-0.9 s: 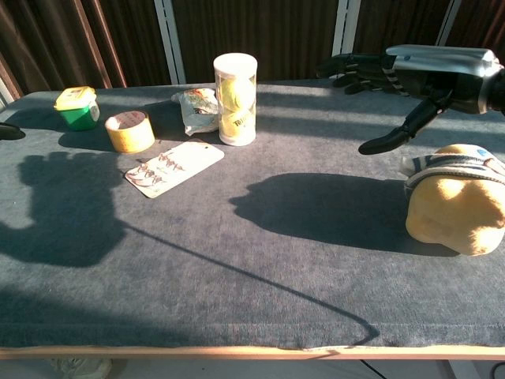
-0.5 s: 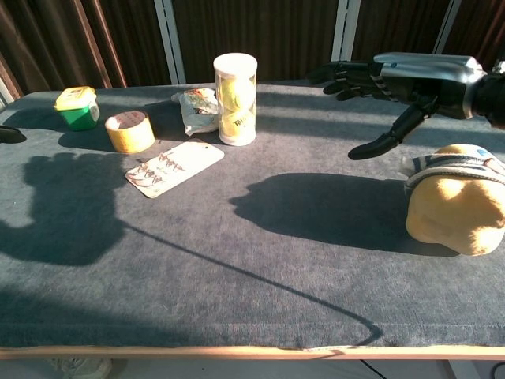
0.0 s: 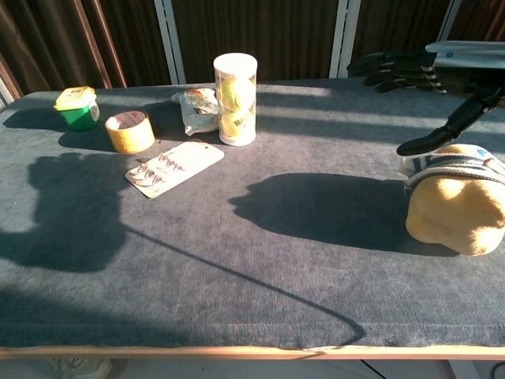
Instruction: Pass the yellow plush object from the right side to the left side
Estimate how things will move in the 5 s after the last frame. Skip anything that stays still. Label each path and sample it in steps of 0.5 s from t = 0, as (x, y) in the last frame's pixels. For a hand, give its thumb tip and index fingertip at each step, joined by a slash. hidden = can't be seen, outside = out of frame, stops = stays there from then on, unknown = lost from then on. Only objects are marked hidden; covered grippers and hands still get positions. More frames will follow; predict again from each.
yellow plush toy with striped sweater: (459, 197) (459, 198) (457, 201) (437, 192) (354, 162) (242, 170) (208, 207) (216, 197) stops
left robot hand: outside outside outside outside outside outside outside outside outside (55, 212)/(104, 111) (160, 223)/(207, 133)
right robot hand: (398, 151)/(347, 69) (495, 190)/(430, 104) (481, 217)/(422, 148) (446, 198)/(411, 147) (356, 162)/(334, 114) (238, 170)/(223, 119) (220, 205)/(196, 138) (288, 168)/(251, 77) outside outside outside

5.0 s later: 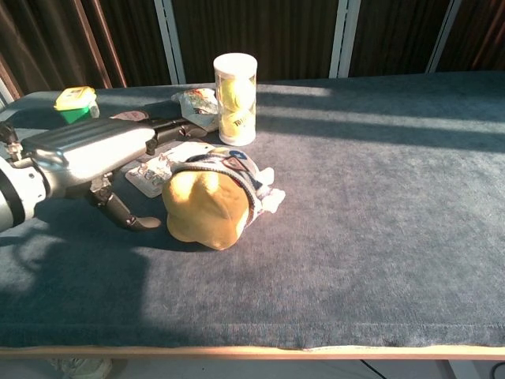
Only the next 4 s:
yellow plush toy with striped sweater: (216, 197) (219, 198) (222, 198) (190, 183) (118, 174) (25, 184) (31, 201) (16, 209) (17, 210)
left robot hand: (160, 223)/(207, 133) (191, 233)/(230, 149) (209, 234)/(240, 150) (183, 211)/(204, 142) (110, 195)/(125, 138) (9, 200)/(21, 141) (0, 207)/(9, 123) outside outside

